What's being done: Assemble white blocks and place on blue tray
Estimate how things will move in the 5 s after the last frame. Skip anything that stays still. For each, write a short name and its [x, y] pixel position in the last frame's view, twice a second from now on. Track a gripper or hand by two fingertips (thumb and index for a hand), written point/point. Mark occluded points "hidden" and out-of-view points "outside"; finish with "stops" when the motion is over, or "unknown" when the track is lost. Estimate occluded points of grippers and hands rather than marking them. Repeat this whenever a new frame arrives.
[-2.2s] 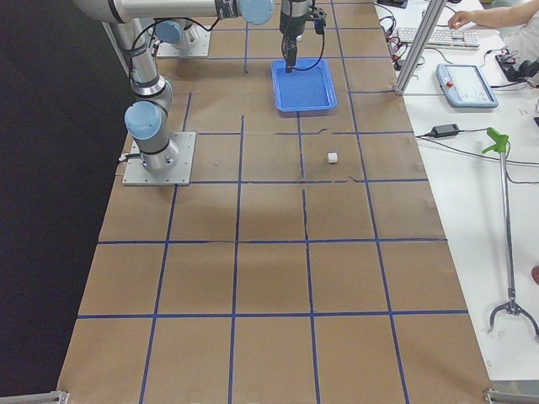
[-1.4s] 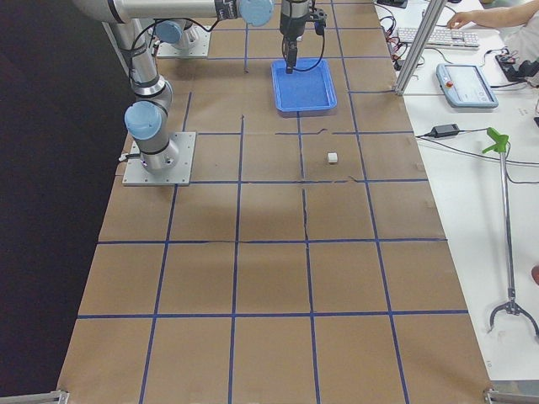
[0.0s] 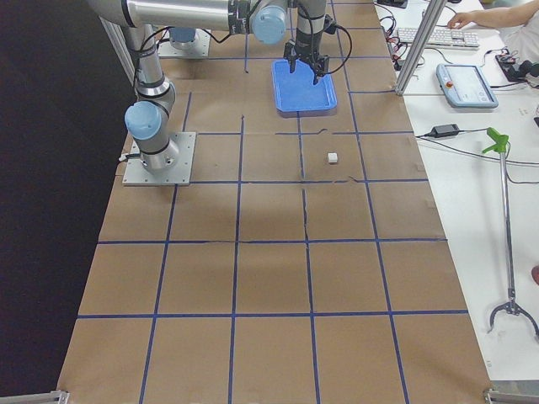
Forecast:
small white block: hidden hidden hidden [299, 39] [298, 50] [298, 61] [297, 70] [296, 75] [296, 80] stops
right gripper: [292, 72]/[316, 83] [311, 94]/[334, 104] [331, 117]/[352, 124] [344, 136]/[364, 141] [337, 143]/[356, 148] [330, 150]/[348, 154] [327, 154]/[343, 158] [327, 155]/[341, 158] [328, 156]/[339, 158] [331, 147]/[342, 148] [336, 133]/[346, 135]
left gripper: outside outside outside [298, 36]/[299, 41] [296, 48]/[300, 50] [294, 60]/[300, 60] [293, 69]/[301, 67] [292, 73]/[301, 72] [292, 78]/[301, 78] [289, 76]/[303, 76] [286, 72]/[306, 71]

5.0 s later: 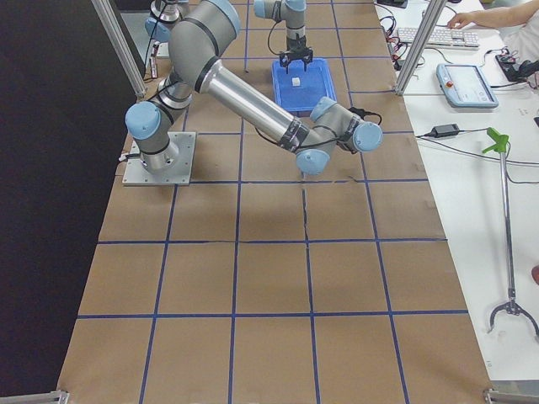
right gripper: [336, 133]/[346, 135] [321, 109]/[331, 110] [307, 84]/[316, 85] [299, 79]/[309, 80] [295, 80]/[305, 81] [292, 81]/[301, 82] stops
human hand: [456, 28]/[448, 27] [456, 28]/[448, 27] [456, 28]/[448, 27] [456, 27]/[448, 27] [456, 26]/[449, 27] [456, 25]/[450, 26] [456, 21]/[451, 21] [456, 18]/[452, 16] [456, 17]/[453, 15] [456, 19]/[453, 19] [457, 20]/[453, 21]

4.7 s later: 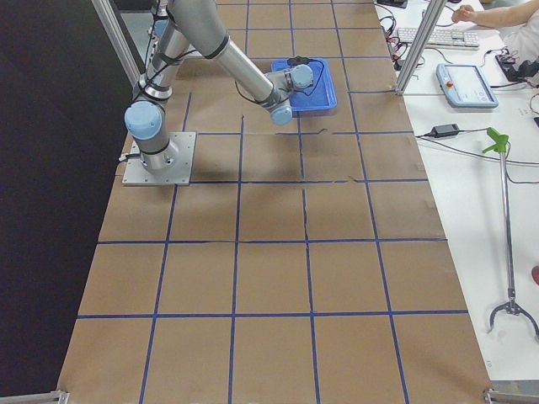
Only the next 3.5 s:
right gripper: [291, 82]/[301, 82] [291, 82]/[301, 82] [291, 82]/[301, 82] [288, 77]/[307, 79] [292, 74]/[312, 80] [297, 72]/[317, 82] [296, 69]/[308, 79] [295, 65]/[297, 75]

